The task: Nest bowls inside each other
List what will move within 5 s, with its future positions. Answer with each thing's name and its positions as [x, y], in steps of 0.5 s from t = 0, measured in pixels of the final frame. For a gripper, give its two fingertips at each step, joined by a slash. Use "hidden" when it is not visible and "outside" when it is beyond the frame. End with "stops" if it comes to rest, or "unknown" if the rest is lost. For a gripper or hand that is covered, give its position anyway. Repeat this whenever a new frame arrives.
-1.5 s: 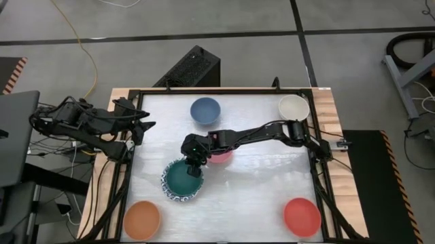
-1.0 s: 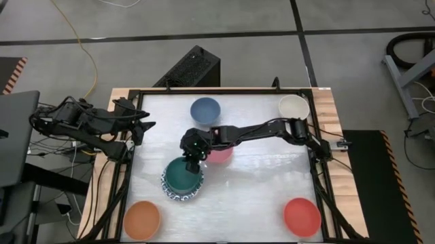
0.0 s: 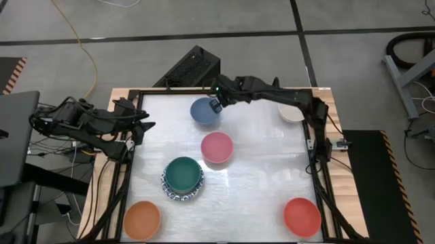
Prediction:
blue bowl: [205, 111] [206, 113] [206, 115] [207, 117] [199, 133] [190, 149] [185, 162] [185, 167] [185, 170] stops
robot's right gripper: [220, 100]/[224, 97] [214, 112]/[221, 108] [216, 110]/[222, 106] [217, 116]/[220, 114] [216, 111]/[216, 111] [197, 127]/[197, 126] [188, 153]/[188, 153] [187, 156]/[187, 156] [187, 157]/[187, 156] [187, 161]/[188, 160] [184, 162]/[185, 156]

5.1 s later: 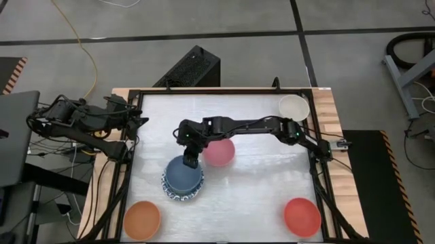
pink bowl: [219, 150] [219, 150] [219, 150] [219, 150] [219, 150] [219, 152] [220, 154] [221, 157] [205, 162] [189, 168] [184, 171]
robot's left gripper: [144, 112]/[149, 119] [143, 111]/[149, 118] [144, 111]/[149, 119] [152, 116]/[154, 125] [145, 111]/[147, 118] stops
robot's right gripper: [183, 160]/[185, 154] [182, 157]/[183, 151] [190, 140]/[192, 133] [216, 119]/[219, 112] [232, 123]/[236, 117] [226, 137]/[230, 132] [226, 141]/[230, 136] [227, 144]/[227, 144] [203, 129]/[203, 129] [185, 152]/[185, 151] [188, 158]/[188, 157]

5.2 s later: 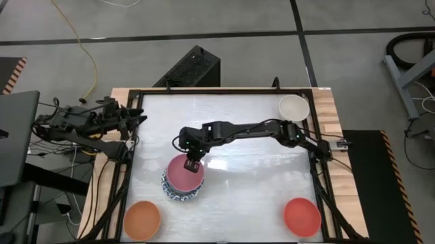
white bowl: [294, 108] [294, 108] [294, 108] [294, 108] [294, 108] [294, 108] [294, 108] [294, 108] [294, 108] [294, 108] [283, 106]
robot's right gripper: [188, 159]/[188, 157] [187, 159]/[189, 154] [183, 148]/[185, 141] [189, 151]/[190, 148] [190, 154]/[190, 153] [191, 151]/[192, 150] [247, 106]/[249, 104] [270, 118]/[278, 114] [270, 117]/[278, 113] [275, 112]/[283, 108] [278, 114]/[279, 114]

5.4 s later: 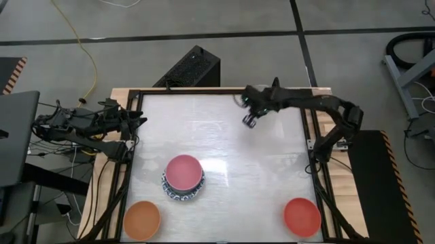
white bowl: [262, 101] [228, 123] [194, 145] [178, 165] [184, 169] stops
robot's right gripper: [251, 112]/[251, 112] [214, 136]/[214, 136] [199, 161]/[199, 161] [191, 177]/[191, 177] [198, 179]/[198, 179] [201, 179]/[201, 178] [199, 178]/[197, 177] [196, 177]/[194, 176] [198, 180]/[193, 176] [199, 180]/[191, 175] [196, 174]/[190, 167]

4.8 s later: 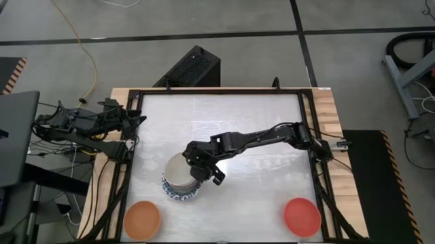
robot's left gripper: [142, 111]/[147, 117] [143, 111]/[147, 117] [143, 113]/[147, 119] [143, 113]/[147, 119] [143, 112]/[147, 119] [143, 110]/[147, 116] [142, 109]/[146, 114] [142, 109]/[146, 114] [142, 109]/[146, 114] [148, 123]/[150, 131] [154, 126]/[155, 136]
robot's right gripper: [197, 178]/[191, 172] [196, 174]/[191, 167] [198, 183]/[193, 176] [192, 182]/[188, 176] [187, 158]/[187, 158] [200, 149]/[200, 149] [191, 163]/[191, 163] [190, 170]/[190, 170] [190, 173]/[190, 173] [198, 160]/[198, 160] [258, 162]/[258, 161]

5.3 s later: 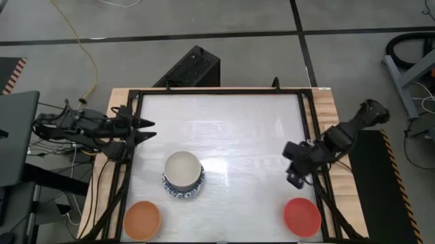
red bowl: [302, 217] [302, 217] [302, 217] [302, 217] [302, 217] [302, 217] [290, 213] [257, 198] [216, 178] [189, 167] [184, 167]
robot's left gripper: [155, 125]/[157, 133] [156, 119]/[158, 126] [161, 119]/[165, 125] [164, 120]/[168, 125] [164, 120]/[168, 126] [164, 120]/[168, 126] [164, 120]/[168, 126] [155, 121]/[156, 128] [142, 115]/[144, 121] stops
robot's right gripper: [285, 173]/[286, 172] [305, 183]/[305, 179] [312, 194]/[312, 185] [302, 200]/[302, 191] [298, 205]/[297, 194] [296, 205]/[295, 193] [292, 201]/[292, 200] [266, 185]/[266, 185] [222, 164]/[222, 164] [193, 155]/[193, 155] [192, 151]/[192, 150]

